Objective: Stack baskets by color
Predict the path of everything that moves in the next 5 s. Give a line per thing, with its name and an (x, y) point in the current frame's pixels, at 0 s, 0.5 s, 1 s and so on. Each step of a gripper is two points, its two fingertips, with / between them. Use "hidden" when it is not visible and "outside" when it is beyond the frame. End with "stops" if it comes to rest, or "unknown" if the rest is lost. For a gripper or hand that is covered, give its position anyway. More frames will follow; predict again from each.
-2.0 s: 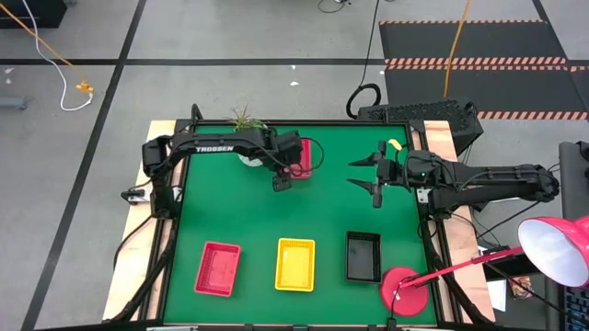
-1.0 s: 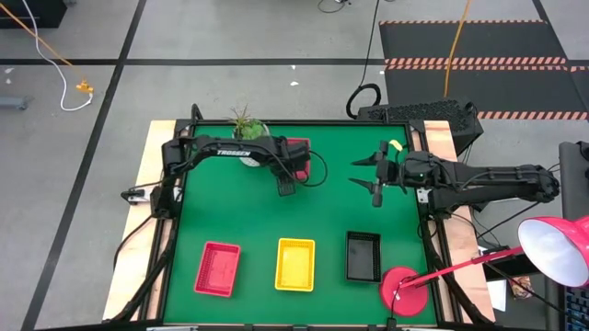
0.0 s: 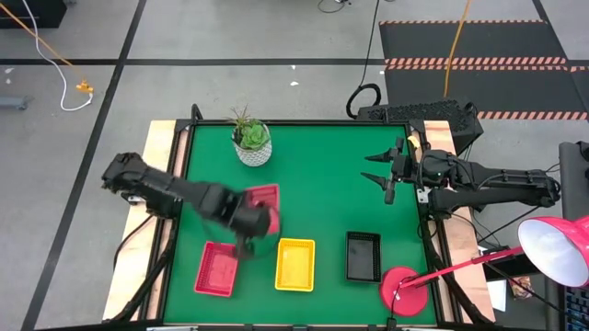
pink basket: (262, 210) (245, 228) (228, 246) (218, 257) stops
robot's left gripper: (257, 228)/(257, 229) (228, 264)/(228, 264) (213, 280)/(213, 280) (211, 285)/(211, 285) (208, 285)/(208, 286) (209, 280)/(209, 286) (211, 276)/(211, 285) (219, 254)/(219, 263) (249, 234)/(251, 242) (274, 211)/(276, 219) (277, 186)/(278, 194)
robot's right gripper: (362, 172)/(365, 158) (362, 172)/(365, 158) (362, 174)/(365, 160) (362, 174)/(365, 160) (362, 174)/(365, 160) (362, 174)/(365, 160) (362, 174)/(365, 161) (362, 174)/(365, 161) (362, 181)/(363, 167) (357, 188)/(358, 176) (354, 187)/(355, 175)

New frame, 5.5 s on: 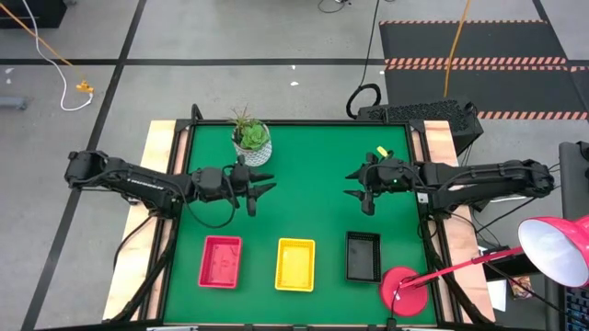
robot's left gripper: (275, 176)/(277, 184) (266, 166)/(268, 173) (260, 183)/(260, 183) (242, 179)/(242, 179) (242, 185)/(242, 185) (237, 185)/(237, 185) stops
robot's right gripper: (343, 190)/(345, 178) (345, 188)/(347, 176) (355, 187)/(357, 175) (362, 178)/(363, 174) (365, 190)/(365, 190) (375, 194)/(375, 194) (371, 202)/(371, 202) stops

